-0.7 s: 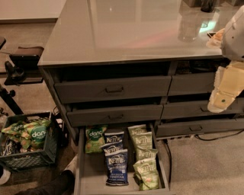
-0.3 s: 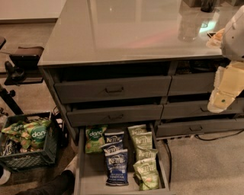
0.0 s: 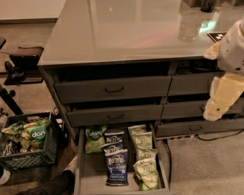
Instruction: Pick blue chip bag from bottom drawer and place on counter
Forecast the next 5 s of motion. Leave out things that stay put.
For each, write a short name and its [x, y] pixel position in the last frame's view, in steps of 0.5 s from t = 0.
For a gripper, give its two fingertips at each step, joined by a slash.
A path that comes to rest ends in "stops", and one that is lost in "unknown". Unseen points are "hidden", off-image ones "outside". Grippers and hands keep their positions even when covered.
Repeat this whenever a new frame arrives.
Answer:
robot gripper: [210, 118]/[205, 56] [198, 142]/[195, 88] [189, 152]/[189, 103] [183, 155]/[185, 110] [172, 158]/[177, 117] [162, 159]/[170, 123] [157, 159]/[165, 125] [153, 159]/[160, 127] [147, 161]/[156, 130] [141, 163]/[152, 134] [138, 164]/[149, 137]

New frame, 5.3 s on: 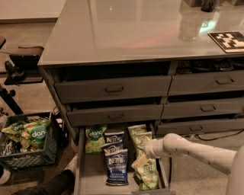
blue Kettle chip bag: [117, 168] [117, 168] [117, 168] [117, 168] [117, 168] [117, 168] [117, 168] [117, 168] [117, 169] [115, 171] [114, 172]
robot gripper: [133, 166]/[145, 139] [127, 167]/[138, 140] [123, 168]/[133, 141] [121, 169]/[130, 142] [121, 169]/[129, 144] [120, 169]/[129, 145] [120, 169]/[128, 146] [118, 169]/[127, 148] [117, 168]/[125, 150] [120, 162]/[123, 155] [120, 160]/[123, 156]

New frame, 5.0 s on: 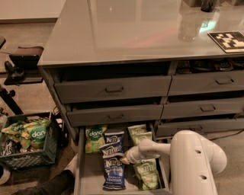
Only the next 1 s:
blue Kettle chip bag: [114, 172] [116, 170] [121, 165]
robot gripper: [120, 160]/[123, 156] [122, 159]/[125, 155] [128, 154]/[130, 150]

